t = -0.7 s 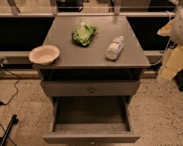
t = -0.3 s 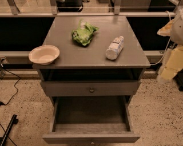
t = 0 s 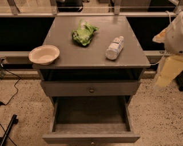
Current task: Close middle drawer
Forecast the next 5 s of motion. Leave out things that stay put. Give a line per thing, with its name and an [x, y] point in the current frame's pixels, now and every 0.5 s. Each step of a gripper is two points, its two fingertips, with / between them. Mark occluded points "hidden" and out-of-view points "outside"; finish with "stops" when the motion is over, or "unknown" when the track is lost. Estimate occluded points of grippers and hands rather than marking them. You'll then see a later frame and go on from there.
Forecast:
robot gripper: [153, 40]/[156, 89] [136, 62]/[140, 113] [128, 75]/[132, 124] [123, 85]/[128, 130] [118, 94]/[124, 137] [113, 108]/[121, 141] [108, 122]/[118, 145] [109, 135]/[112, 145] [110, 140]/[110, 143] [111, 141]/[112, 143] [114, 143]/[115, 145]

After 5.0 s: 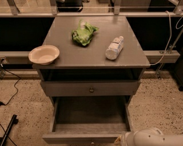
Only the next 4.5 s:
gray wooden drawer: [91, 120] [91, 117] [91, 113] [91, 110] [91, 110] [91, 109] [91, 107] [91, 106] [91, 104] [91, 102]
robot gripper: [114, 143]/[115, 145] [115, 136]/[115, 139] [114, 129]/[114, 131] [111, 123]/[111, 126] [106, 123]/[107, 126] [103, 122]/[103, 124] [101, 120]/[101, 122] [99, 118]/[99, 120] [102, 115]/[103, 117] [106, 112]/[107, 114]

